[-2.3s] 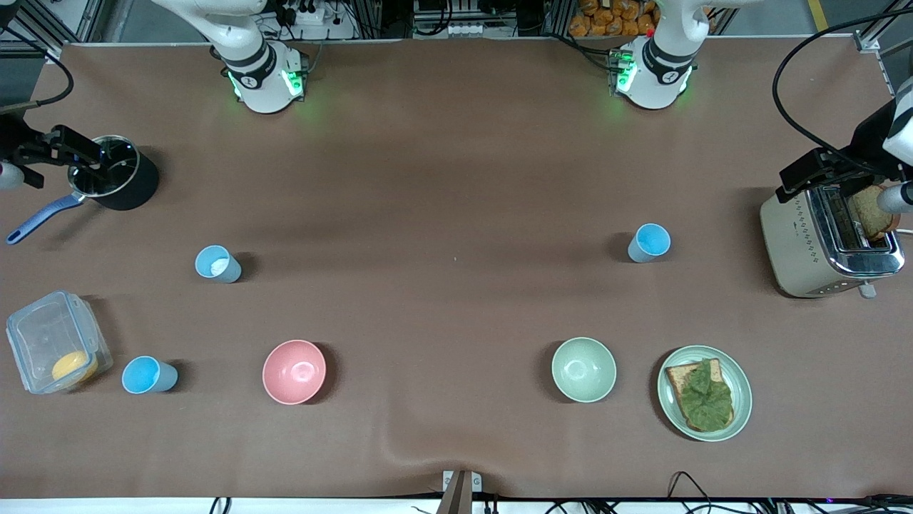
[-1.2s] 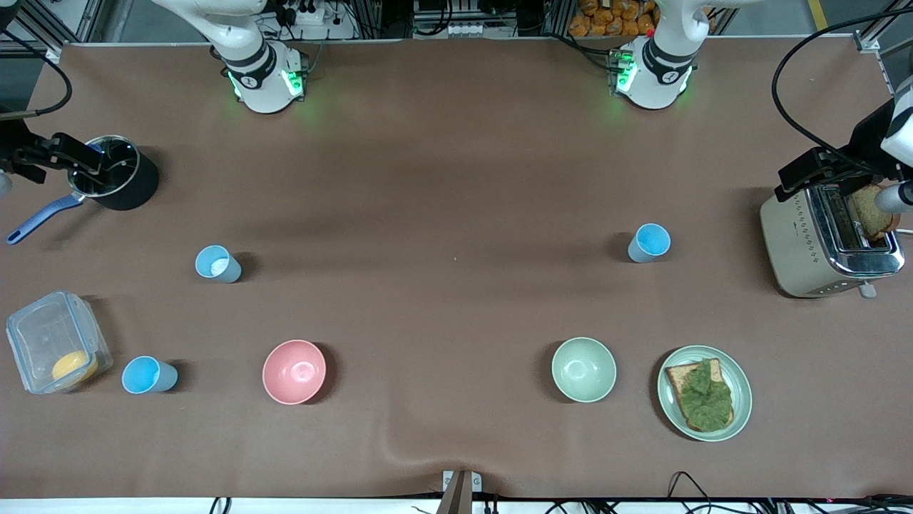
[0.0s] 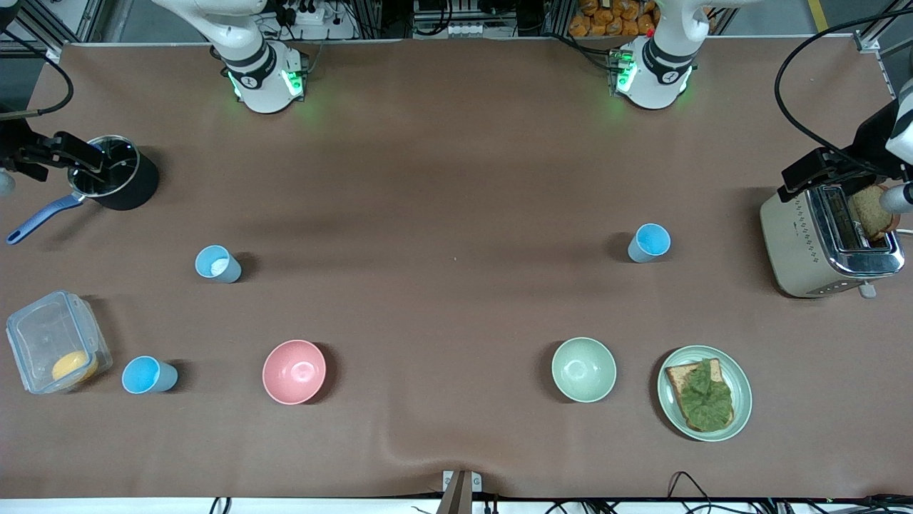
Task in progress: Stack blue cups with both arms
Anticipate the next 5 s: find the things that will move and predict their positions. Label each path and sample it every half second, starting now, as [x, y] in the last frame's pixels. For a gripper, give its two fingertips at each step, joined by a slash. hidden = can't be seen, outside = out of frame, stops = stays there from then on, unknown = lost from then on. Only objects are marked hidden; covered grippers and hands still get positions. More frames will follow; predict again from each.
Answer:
blue cup with white inside: [218, 264] [218, 264] [218, 264] [218, 264] [218, 264] [218, 264] [220, 264] [236, 266] [336, 260] [449, 248] [464, 247]
robot's left gripper: [783, 197]/[841, 191] [783, 197]/[842, 191] [784, 197]/[842, 191] [784, 197]/[842, 191] [784, 198]/[842, 191] [784, 198]/[842, 191] [779, 193]/[837, 187] [775, 191]/[833, 185] [775, 193]/[833, 187] [777, 203]/[838, 195] [756, 214]/[815, 208]
robot's right gripper: [49, 176]/[105, 176] [53, 174]/[108, 174] [91, 195]/[140, 196] [126, 234]/[167, 236] [155, 258]/[193, 259] [174, 268]/[210, 269] [190, 263]/[208, 263] [214, 263]/[215, 263] [323, 254]/[323, 254] [437, 237]/[438, 237] [471, 231]/[472, 231]

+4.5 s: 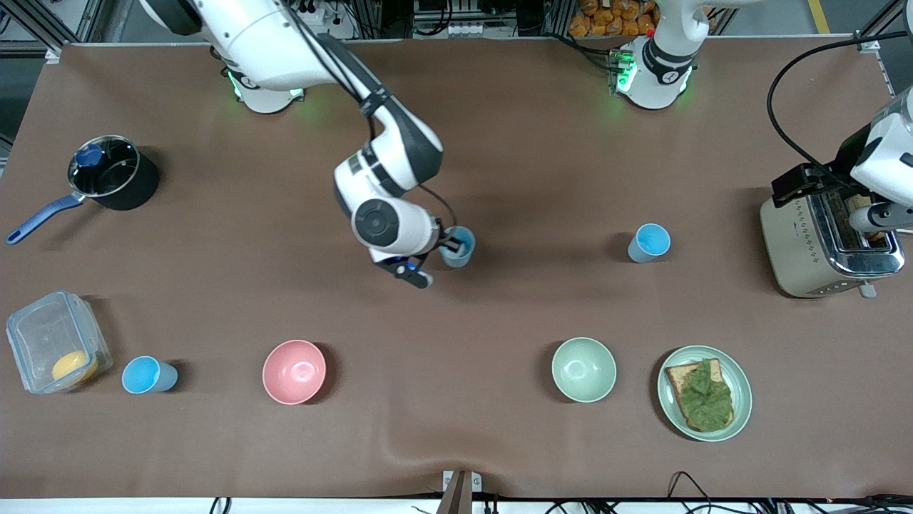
blue cup with white inside: [456, 247] [464, 247] [472, 246] stops
blue cup: [649, 243] [649, 244] [648, 245] [647, 246] [646, 247] [649, 248] [653, 247] [618, 244] [531, 217] [481, 215] [481, 223]
robot's left gripper: [777, 203]/[838, 195] [752, 214]/[811, 209] [686, 234]/[731, 232] [629, 233]/[668, 232] [623, 235]/[659, 233] [626, 241]/[646, 240] [650, 241]/[651, 241] [613, 234]/[613, 234] [521, 203]/[521, 203] [474, 202]/[475, 202] [474, 207]/[475, 208]
robot's right gripper: [442, 236]/[442, 236] [471, 231]/[472, 231] [441, 239]/[465, 253] [296, 259]/[336, 273] [200, 265]/[244, 274] [155, 251]/[203, 259] [109, 198]/[161, 203] [78, 191]/[131, 199] [56, 192]/[111, 197] stops

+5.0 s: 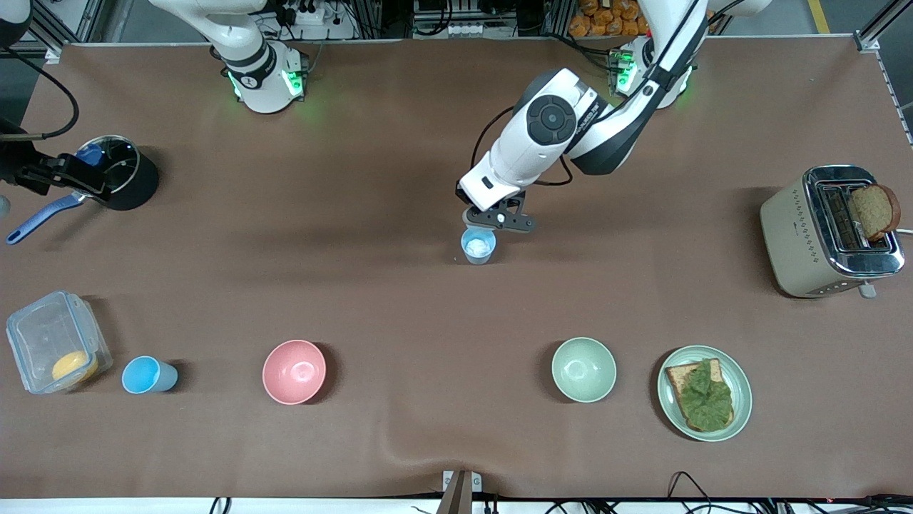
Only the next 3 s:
robot's left gripper: [474, 208]/[475, 208] [473, 218]/[473, 219] [471, 224]/[472, 224] [473, 227]/[479, 228] [471, 236]/[506, 241] [596, 247]/[643, 244] [720, 186]/[777, 183]

